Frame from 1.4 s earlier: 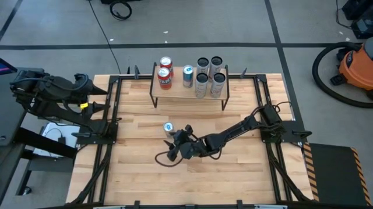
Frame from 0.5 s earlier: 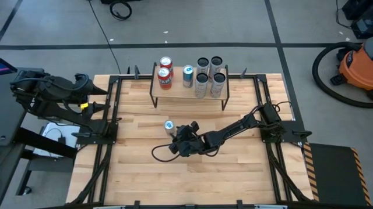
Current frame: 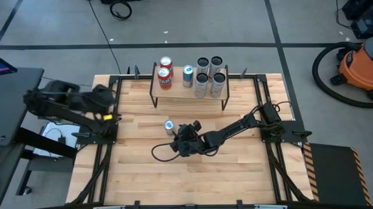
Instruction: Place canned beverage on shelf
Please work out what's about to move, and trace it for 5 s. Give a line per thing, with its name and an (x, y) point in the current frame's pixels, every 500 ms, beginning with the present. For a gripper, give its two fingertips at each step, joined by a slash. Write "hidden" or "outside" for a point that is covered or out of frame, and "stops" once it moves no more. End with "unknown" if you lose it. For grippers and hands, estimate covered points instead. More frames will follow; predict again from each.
blue and silver beverage can: (170, 128) (170, 128) (170, 128) (170, 128) (170, 128) (170, 128) (170, 128) (172, 127) (176, 118) (181, 96) (182, 88)
robot's left gripper: (119, 103)/(122, 115) (137, 114)/(138, 127) (157, 120)/(157, 134) (166, 122)/(166, 134) (170, 117)/(170, 129) (170, 119)/(171, 130) (171, 121)/(172, 133) (171, 122)/(172, 131) (178, 114)/(179, 123) (178, 86)/(180, 95) (180, 81)/(183, 90)
robot's right gripper: (173, 130)/(179, 125) (179, 128)/(186, 122) (183, 127)/(190, 120) (184, 131)/(191, 123) (185, 133)/(191, 126) (186, 134)/(192, 126) (187, 136)/(193, 128) (187, 136)/(193, 128) (189, 136)/(195, 128) stops

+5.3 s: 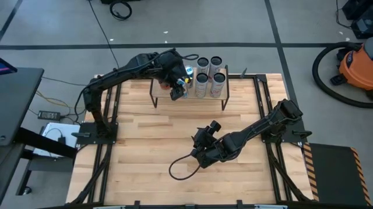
robot's left gripper: (181, 81)/(185, 89) (184, 81)/(187, 90) (185, 80)/(189, 89) (186, 80)/(189, 89) (186, 80)/(189, 89) (186, 76)/(189, 86) (187, 71)/(191, 81) (177, 69)/(181, 79) (169, 85)/(171, 96) (176, 98)/(175, 110) (175, 105)/(174, 117)
robot's right gripper: (192, 136)/(198, 128) (193, 137)/(198, 129) (192, 137)/(198, 129) (193, 138)/(198, 130) (193, 138)/(198, 130) (193, 139)/(198, 131) (193, 139)/(198, 131) (192, 139)/(197, 131) (194, 146)/(198, 137) (209, 141)/(215, 132) (212, 139)/(218, 130)

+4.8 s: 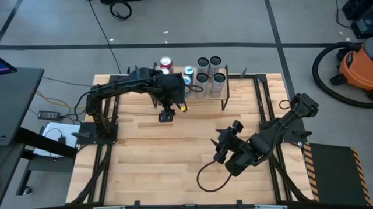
robot's left gripper: (177, 103)/(176, 114) (170, 106)/(169, 118) (182, 100)/(181, 112) (180, 90)/(182, 100) (181, 86)/(184, 97) (182, 88)/(185, 99) (187, 93)/(189, 104) (182, 88)/(186, 99) (184, 94)/(187, 104) (188, 96)/(190, 107) (178, 90)/(181, 103)
robot's right gripper: (211, 139)/(216, 130) (215, 137)/(220, 128) (215, 134)/(221, 126) (215, 135)/(221, 126) (215, 135)/(220, 126) (215, 135)/(220, 126) (215, 135)/(220, 126) (215, 135)/(220, 126) (215, 135)/(220, 126) (215, 135)/(220, 126) (221, 126)/(226, 116)

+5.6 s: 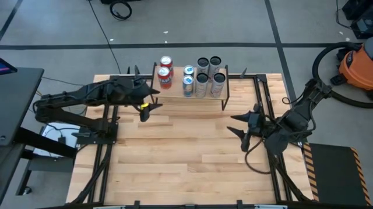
robot's left gripper: (160, 92)/(163, 104) (155, 103)/(157, 115) (151, 116)/(150, 127) (151, 118)/(150, 130) (149, 103)/(152, 114) stops
robot's right gripper: (227, 127)/(231, 117) (226, 148)/(225, 137) (233, 158)/(228, 147) (235, 147)/(232, 135) (222, 112)/(226, 103) (212, 103)/(217, 97) (214, 97)/(217, 93) (216, 90)/(218, 88) (214, 88)/(216, 87) (204, 95)/(205, 93) (201, 91)/(203, 89)

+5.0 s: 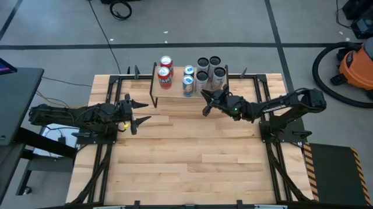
robot's left gripper: (149, 105)/(151, 116) (149, 105)/(152, 116) (149, 105)/(152, 116) (149, 103)/(151, 114) (147, 93)/(150, 104) (143, 90)/(148, 101) stops
robot's right gripper: (201, 91)/(203, 89) (202, 89)/(203, 87) (199, 84)/(201, 82) (197, 73)/(199, 71) (188, 74)/(189, 72) (187, 81)/(187, 79) (188, 82)/(189, 80) (188, 83)/(189, 81) (184, 83)/(185, 81) (185, 77)/(186, 75) (190, 69)/(191, 67)

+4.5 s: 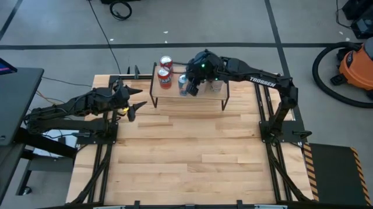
robot's left gripper: (143, 91)/(147, 101) (143, 91)/(147, 102) (143, 91)/(147, 102) (144, 90)/(148, 101) (154, 77)/(159, 89) (167, 57)/(171, 69) (181, 54)/(185, 65) (187, 59)/(190, 69) (188, 61)/(190, 70) (186, 60)/(189, 69) (180, 59)/(184, 69)
robot's right gripper: (185, 77)/(186, 75) (190, 69)/(191, 67) (189, 70)/(190, 68) (189, 64)/(190, 62) (193, 66)/(194, 64) (194, 64)/(196, 62) (205, 55)/(207, 53) stops

